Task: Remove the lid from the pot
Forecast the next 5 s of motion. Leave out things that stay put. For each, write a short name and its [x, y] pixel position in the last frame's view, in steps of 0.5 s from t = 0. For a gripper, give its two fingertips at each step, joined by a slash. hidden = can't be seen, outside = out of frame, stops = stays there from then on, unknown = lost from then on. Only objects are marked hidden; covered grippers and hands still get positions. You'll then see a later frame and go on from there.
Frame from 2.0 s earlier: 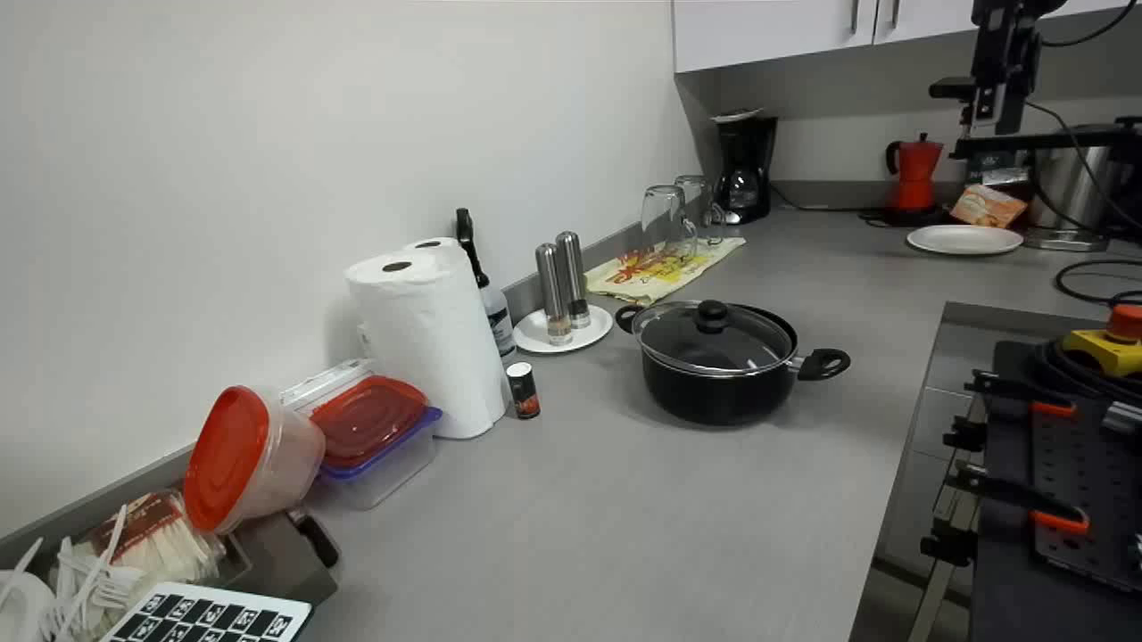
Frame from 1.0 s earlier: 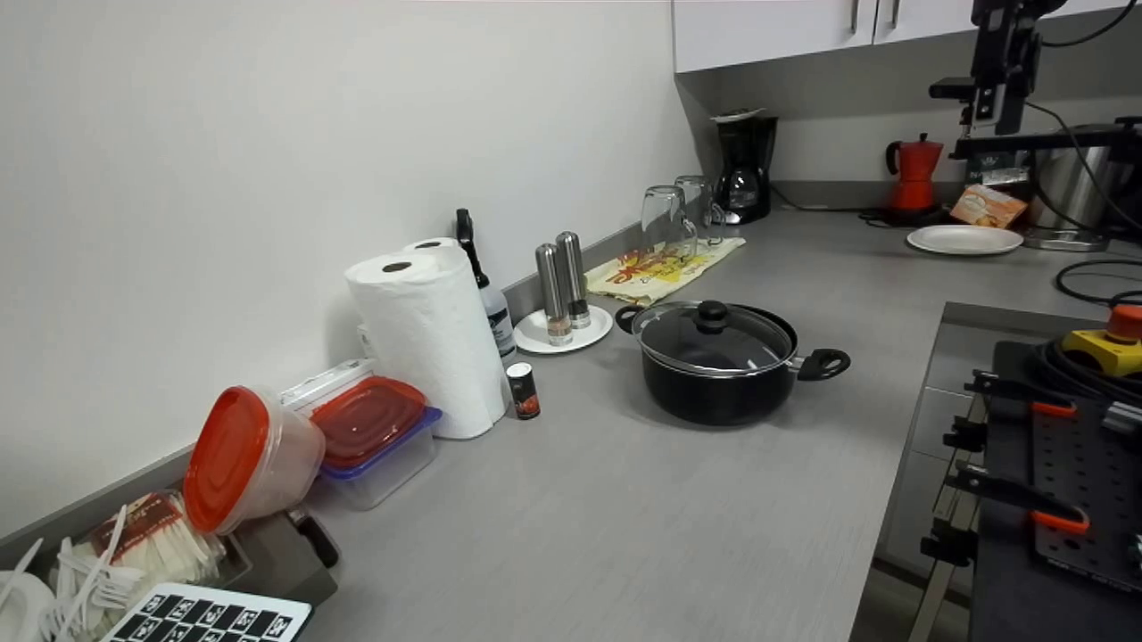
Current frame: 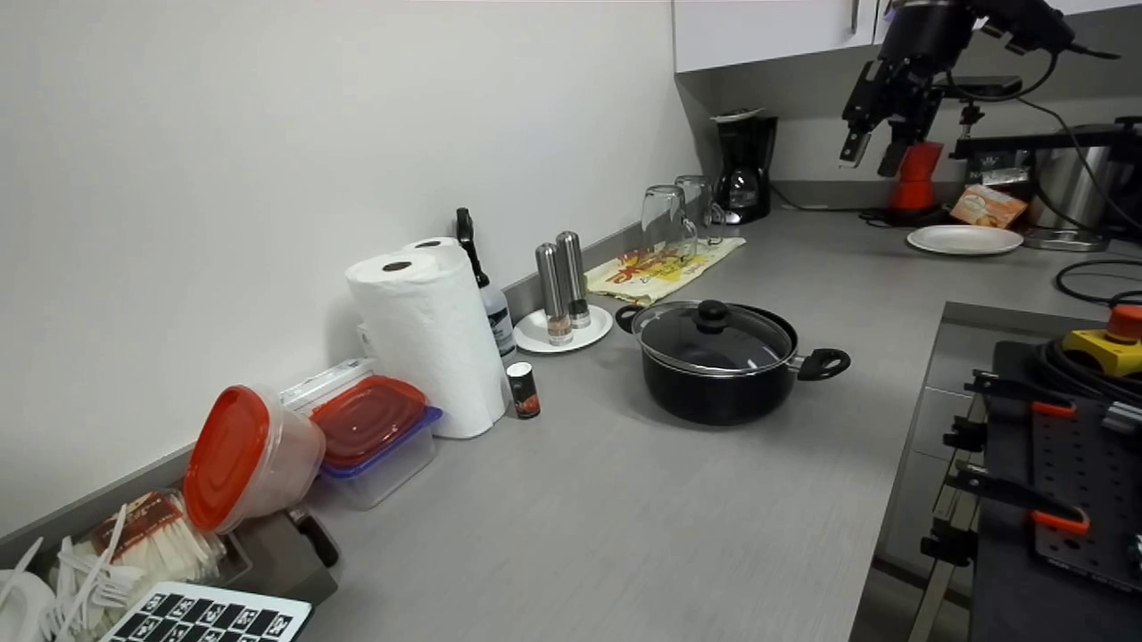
gripper: [884, 177]/[848, 169] [885, 174]/[849, 166] [873, 168]/[836, 160] [815, 172]/[778, 166] [799, 211]/[761, 212] [782, 239]/[741, 239] [755, 244]/[712, 243] [745, 267]/[702, 269] [726, 275]/[683, 277] [725, 279]/[681, 281] [732, 290]/[688, 293]

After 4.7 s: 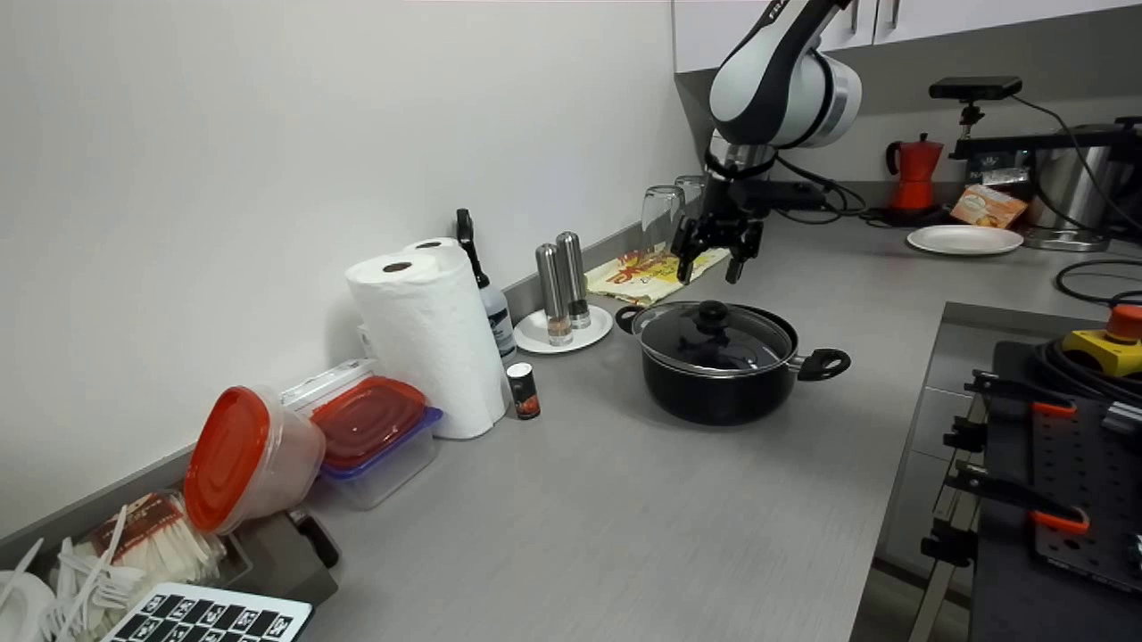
glass pot lid with black knob: [714, 339] [714, 339] [714, 339] [714, 339] [714, 339] [711, 335] [705, 328] [699, 321] [688, 310] [685, 343] [708, 415]
gripper: [728, 283]/[684, 285] [734, 292]/[690, 295] [740, 303]/[696, 307] [739, 306]/[694, 310] [737, 308]/[692, 312] [730, 316]/[699, 319] [726, 318]/[703, 321] [717, 306]/[694, 307] [704, 285]/[681, 286] [698, 308]/[677, 314] [716, 372]/[702, 388]

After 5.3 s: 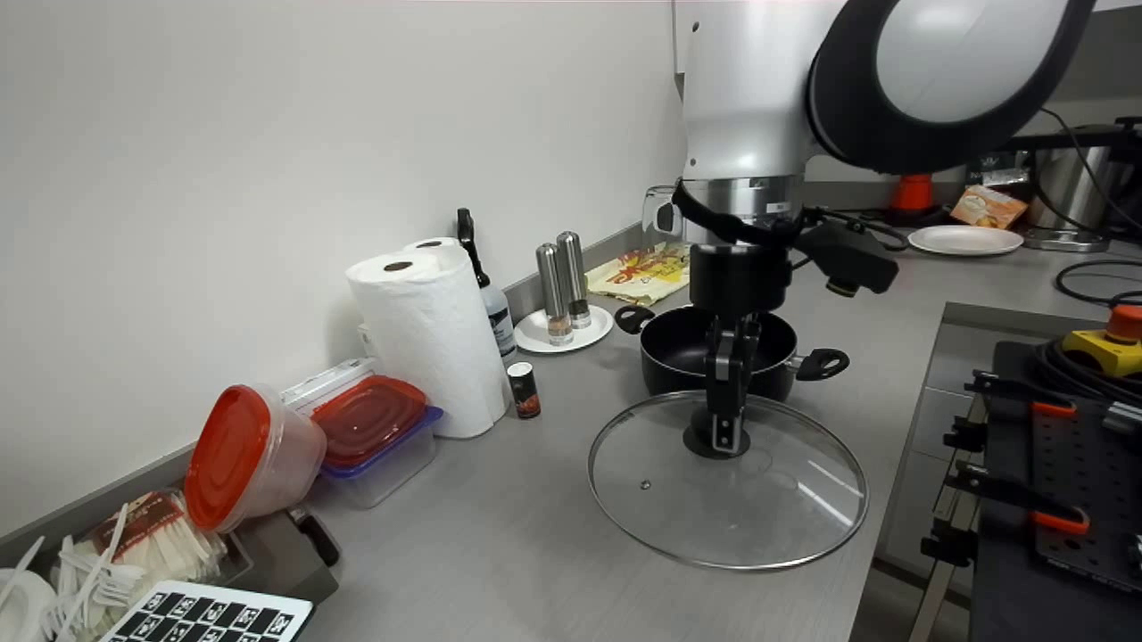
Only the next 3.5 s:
glass pot lid with black knob: [728, 480] [735, 520] [693, 546] [661, 563] [638, 574] [621, 585] [627, 593] [628, 594]
gripper: [729, 422]/[722, 447] [733, 461]/[734, 494] [686, 486]/[684, 521] [650, 516]/[640, 552] [625, 529]/[611, 564] [629, 540]/[614, 575] stops

